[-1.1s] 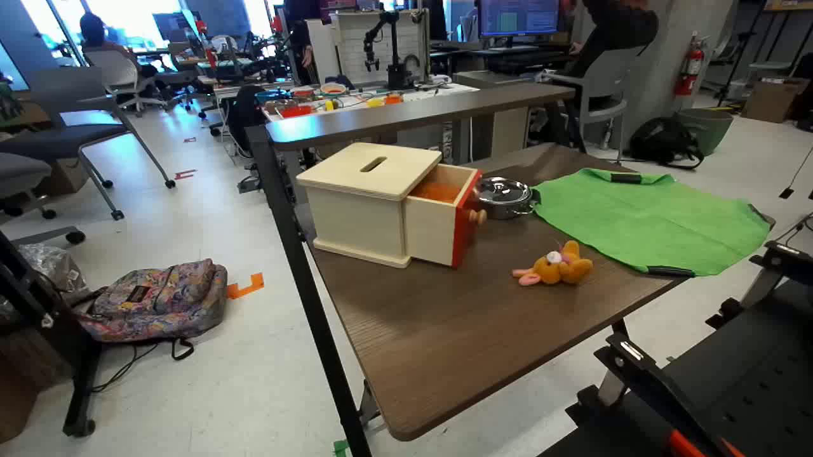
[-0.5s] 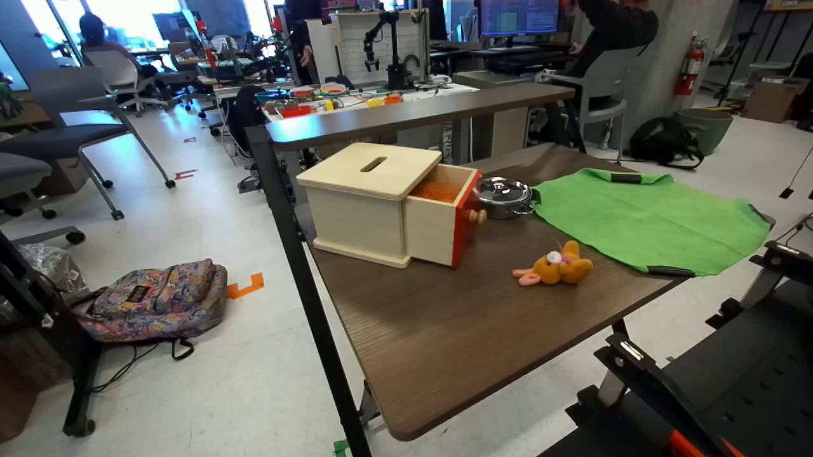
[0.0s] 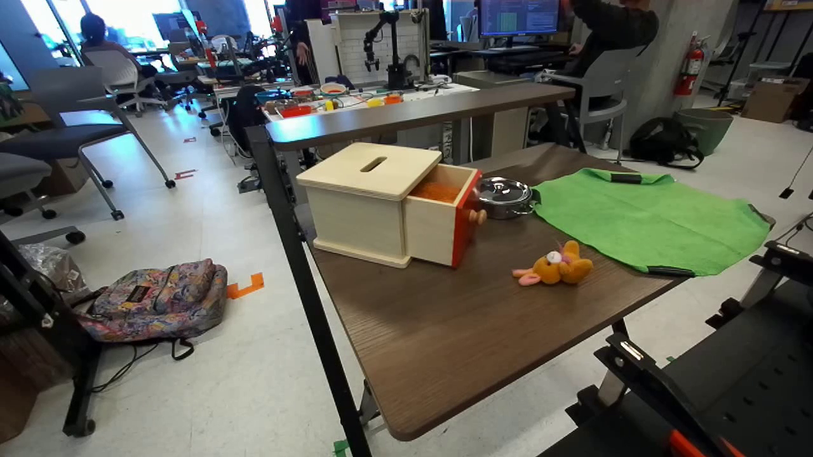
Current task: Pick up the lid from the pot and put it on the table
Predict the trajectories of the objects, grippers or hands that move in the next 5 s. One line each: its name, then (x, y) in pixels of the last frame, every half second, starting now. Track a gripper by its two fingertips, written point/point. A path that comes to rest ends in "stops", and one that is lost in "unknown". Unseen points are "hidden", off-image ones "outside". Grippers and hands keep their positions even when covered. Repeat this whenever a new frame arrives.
gripper: outside outside outside outside outside (629, 10)/(583, 11) (585, 58)/(539, 63) (560, 102)/(515, 111) (541, 132)/(497, 143) (531, 152)/(488, 165) (528, 165)/(487, 179)

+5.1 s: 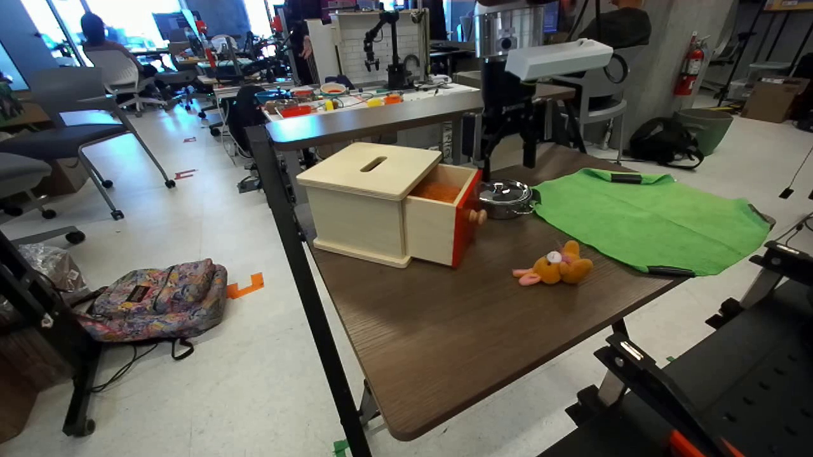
silver pot lid: (503, 192) (503, 192) (504, 189) (505, 173) (515, 142) (534, 137) (538, 160) (537, 173) (532, 175) stops
gripper: (528, 167)/(487, 181) (519, 185)/(497, 193) (512, 186)/(504, 189) (512, 173)/(504, 175) (527, 136)/(518, 138) (544, 134)/(536, 136) (549, 159)/(541, 161) (548, 174)/(540, 175) (545, 174)/(536, 176) (555, 168)/(525, 175) (564, 127)/(524, 136)

